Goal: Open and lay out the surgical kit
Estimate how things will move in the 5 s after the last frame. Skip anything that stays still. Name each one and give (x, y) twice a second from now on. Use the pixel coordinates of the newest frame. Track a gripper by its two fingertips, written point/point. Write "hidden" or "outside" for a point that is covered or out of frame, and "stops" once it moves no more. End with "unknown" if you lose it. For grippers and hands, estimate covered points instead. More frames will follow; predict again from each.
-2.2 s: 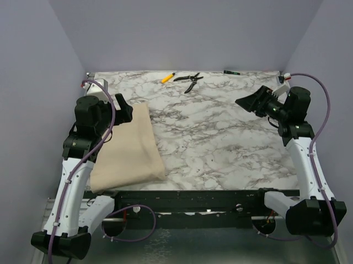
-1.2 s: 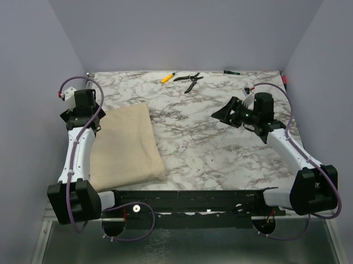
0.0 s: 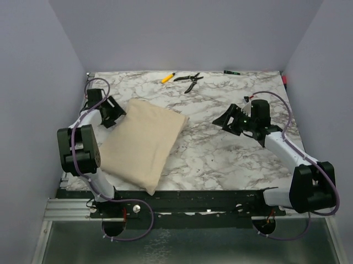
beige cloth wrap: (142, 144) (147, 143) (147, 143) (155, 139) (181, 124) (184, 123) (205, 119) (216, 117) (222, 117) (229, 116) (229, 116)
robot's left gripper: (116, 122)/(125, 113) (101, 109)/(114, 100) (95, 151)/(106, 137) (118, 149)/(126, 137) (139, 118)/(149, 109) (140, 122)/(150, 114) (165, 118)/(174, 111) (181, 116)/(191, 109) (172, 112)/(184, 108) (168, 119)/(180, 115) (167, 119)/(179, 116)
robot's right gripper: (213, 122)/(222, 128) (210, 115)/(219, 120) (203, 117)/(211, 121) (203, 117)/(210, 121) (206, 109)/(217, 113) (210, 118)/(222, 121) (232, 115)/(241, 119) (259, 117)/(270, 124) (263, 126)/(274, 136) (264, 132)/(270, 138) (267, 131)/(270, 135)

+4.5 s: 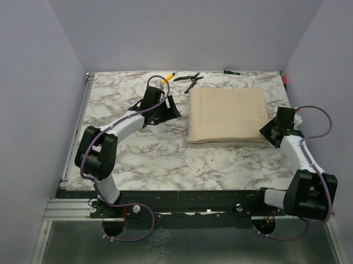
beige cloth wrap: (229, 116) (229, 116) (229, 116) (229, 116) (227, 115) (226, 115) (223, 116) (212, 116) (201, 116) (195, 116) (194, 116)
robot's left gripper: (168, 119)/(180, 115) (167, 119)/(179, 116) (171, 107)/(183, 105) (188, 104)/(198, 99) (205, 104)/(213, 99) (212, 108)/(217, 104) (208, 108)/(208, 108) (155, 93)/(155, 93) (123, 100)/(123, 100) stops
robot's right gripper: (264, 132)/(270, 138) (267, 131)/(270, 135) (263, 122)/(263, 123) (226, 116)/(226, 116) (215, 119)/(215, 119) (206, 126)/(206, 126) (209, 122)/(217, 121) (224, 104)/(235, 107) (234, 102)/(251, 108) (258, 109)/(274, 116) (245, 111)/(260, 117)

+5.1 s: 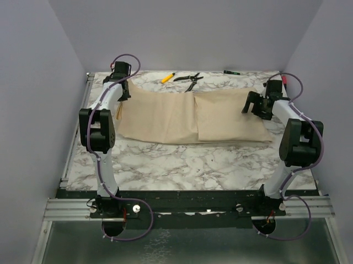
beige cloth wrap: (194, 116) (180, 116) (166, 115) (157, 115) (154, 115) (152, 114) stops
robot's left gripper: (120, 100)/(120, 100) (99, 99)/(99, 99) (82, 99)/(93, 97) (94, 103)/(106, 100) (103, 110)/(113, 107) (100, 109)/(110, 105) (99, 108)/(109, 104) (96, 96)/(106, 91) (97, 107)/(107, 101) (97, 109)/(106, 102) (95, 118)/(103, 110)
robot's right gripper: (242, 112)/(257, 117) (222, 110)/(235, 116) (213, 110)/(225, 116) (213, 110)/(225, 117) (209, 112)/(220, 118) (206, 113)/(216, 118) (210, 106)/(224, 110) (171, 113)/(186, 107) (156, 128)/(170, 120) (163, 129)/(175, 122) (171, 128)/(176, 124)

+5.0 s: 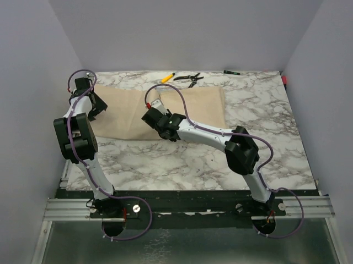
beige cloth wrap: (151, 114) (151, 114) (159, 114) (175, 114) (183, 114) (185, 115) (188, 115) stops
robot's left gripper: (95, 118)/(103, 110) (95, 118)/(104, 111) (98, 116)/(106, 109) (98, 116)/(106, 108) (101, 113)/(108, 106) (103, 115)/(110, 108) (104, 111)/(110, 104) (114, 102)/(121, 97) (123, 110)/(130, 105) (121, 119)/(127, 112) (124, 116)/(128, 108)
robot's right gripper: (171, 128)/(176, 124) (187, 123)/(187, 123) (250, 108)/(250, 108) (278, 122)/(289, 123) (265, 105)/(272, 107) (259, 114)/(260, 115) (275, 117)/(276, 117) (268, 96)/(277, 102) (254, 111)/(267, 118) (252, 118)/(266, 122) (251, 109)/(264, 113)

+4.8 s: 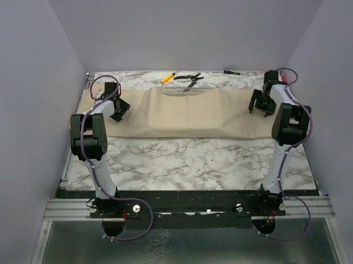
robot's left gripper: (122, 118)/(128, 110) (124, 114)/(128, 105) (116, 122)/(120, 113) (114, 123)/(118, 114) (108, 126)/(113, 117) (106, 110)/(113, 102) (119, 117)/(126, 110) (119, 117)/(126, 110) (119, 116)/(126, 109) (122, 97)/(129, 90) (127, 102)/(134, 94)
robot's right gripper: (252, 113)/(265, 117) (252, 107)/(264, 111) (252, 108)/(264, 112) (253, 112)/(265, 117) (255, 113)/(266, 118) (250, 94)/(262, 100) (224, 87)/(231, 93) (225, 93)/(229, 96) (229, 95)/(229, 95) (229, 109)/(229, 109) (234, 134)/(234, 134)

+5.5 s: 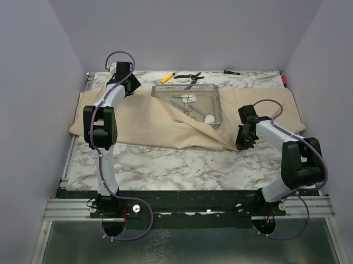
beige cloth wrap: (188, 117) (188, 117) (188, 117) (188, 117) (188, 117) (188, 117) (188, 117) (188, 120) (188, 126) (187, 136) (187, 136)
robot's left gripper: (127, 93)/(136, 86) (127, 100)/(135, 96) (129, 100)/(129, 100) (123, 104)/(123, 104) (123, 108)/(123, 108) (123, 109)/(123, 109) (120, 106)/(120, 106) (118, 121)/(118, 121) (109, 153)/(109, 153) (95, 173)/(102, 161) (100, 147)/(109, 136)
robot's right gripper: (240, 149)/(240, 149) (241, 150)/(241, 150) (242, 149)/(243, 150) (239, 112)/(251, 116) (249, 117)/(257, 119) (254, 122)/(259, 123) (263, 127)/(266, 128) (272, 143)/(272, 143) (275, 156)/(276, 157) (281, 158)/(288, 167) (277, 143)/(284, 150)

